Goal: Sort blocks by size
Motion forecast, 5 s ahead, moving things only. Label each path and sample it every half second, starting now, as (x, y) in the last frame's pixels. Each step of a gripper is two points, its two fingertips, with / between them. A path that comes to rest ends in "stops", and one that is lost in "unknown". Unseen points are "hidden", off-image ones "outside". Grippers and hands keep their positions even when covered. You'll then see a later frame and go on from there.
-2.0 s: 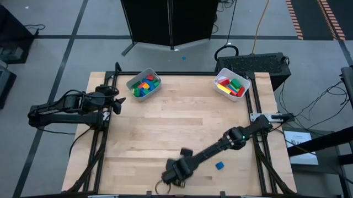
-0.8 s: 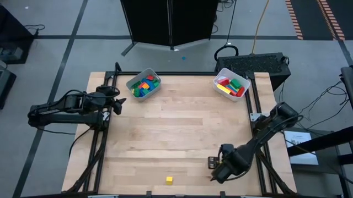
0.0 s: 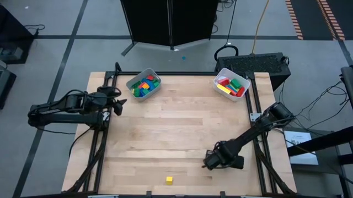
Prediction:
small blue cube: hidden hidden hidden (188, 139) hidden hidden (187, 140) hidden hidden (152, 73) hidden
robot's right gripper: (218, 163)/(228, 166) (216, 164)/(225, 166) (201, 154)/(207, 156) (172, 137)/(177, 138) (181, 135)/(182, 128) (185, 140)/(186, 130) (186, 143)/(186, 132) (187, 143)/(188, 137) (173, 128)/(175, 124) (146, 74)/(149, 73) (144, 80)/(151, 77)

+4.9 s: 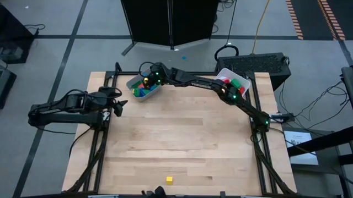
robot's right gripper: (145, 79)/(149, 77) (143, 91)/(148, 87) (163, 166)/(163, 157) (172, 185)/(168, 177) (163, 184)/(159, 176) (171, 181)/(166, 174) (176, 166)/(175, 160) (170, 183)/(172, 178) (161, 182)/(167, 175) (170, 177)/(175, 171) (174, 171)/(178, 166)

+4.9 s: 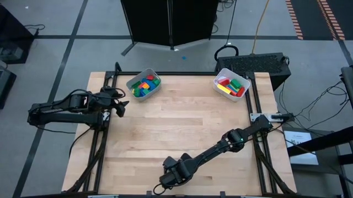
robot's left gripper: (123, 96)/(129, 102) (123, 96)/(129, 102) (123, 96)/(129, 102) (123, 95)/(129, 102) (123, 95)/(129, 102) (123, 95)/(129, 102) (123, 95)/(129, 102) (123, 96)/(129, 102) (98, 76)/(100, 87) (89, 82)/(87, 92) (110, 93)/(107, 103)
robot's right gripper: (174, 172)/(178, 167) (176, 179)/(180, 173) (176, 182)/(183, 173) (178, 179)/(183, 172) (173, 169)/(175, 166) (148, 119)/(150, 116) (143, 82)/(146, 81) (142, 80)/(149, 77) (192, 75)/(196, 63) (264, 99)/(260, 84) (255, 122)/(248, 109)

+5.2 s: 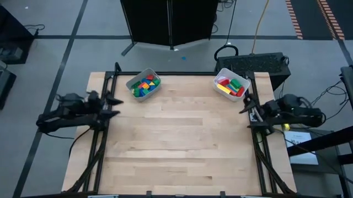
robot's left gripper: (120, 100)/(116, 109) (132, 111)/(129, 120) (138, 118)/(133, 127) (139, 111)/(137, 120) stops
robot's right gripper: (248, 126)/(241, 113) (239, 129)/(232, 117) (233, 131)/(226, 120) stops

